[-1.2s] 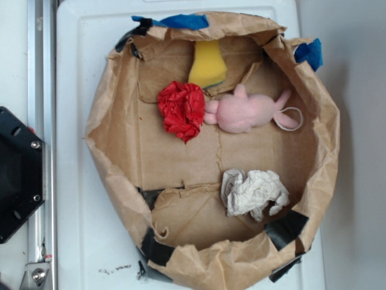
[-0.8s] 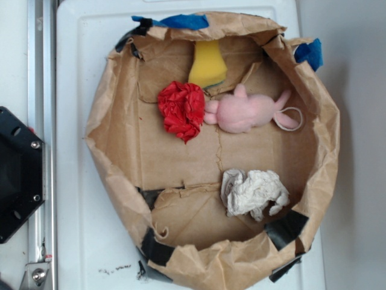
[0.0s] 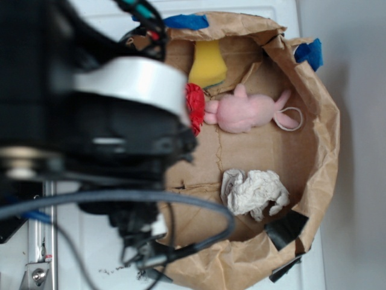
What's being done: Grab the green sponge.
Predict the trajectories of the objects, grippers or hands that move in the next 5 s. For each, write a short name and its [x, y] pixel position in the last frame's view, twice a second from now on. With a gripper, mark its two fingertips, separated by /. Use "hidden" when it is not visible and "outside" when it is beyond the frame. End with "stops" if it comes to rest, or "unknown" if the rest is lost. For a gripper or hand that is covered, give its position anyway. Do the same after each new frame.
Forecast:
pink plush bunny: [249, 112] [249, 112] [249, 112] [249, 112] [249, 112] [249, 112] [248, 112] [248, 113] [248, 116] [246, 119] [245, 119]
robot's right gripper: [134, 119]/[154, 197] [172, 116]/[216, 174] [188, 110]/[248, 137] [184, 76]/[241, 91] [189, 62]/[246, 72] [189, 62]/[246, 72] [189, 59]/[242, 67] [185, 60]/[235, 67] [183, 60]/[234, 67] [170, 64]/[222, 71] [163, 64]/[215, 71]

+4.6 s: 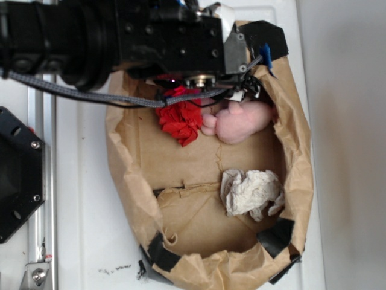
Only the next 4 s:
pink plush bunny: [245, 119] [245, 119] [245, 118] [246, 115] [245, 115] [244, 116] [244, 114] stops
robot's right gripper: [168, 65]/[221, 72] [161, 64]/[214, 71] [164, 55]/[215, 61] [183, 54]/[233, 60] [195, 51]/[229, 56] [192, 58]/[216, 62] [177, 80]/[197, 88] [184, 93]/[198, 105] [183, 129]/[189, 147]

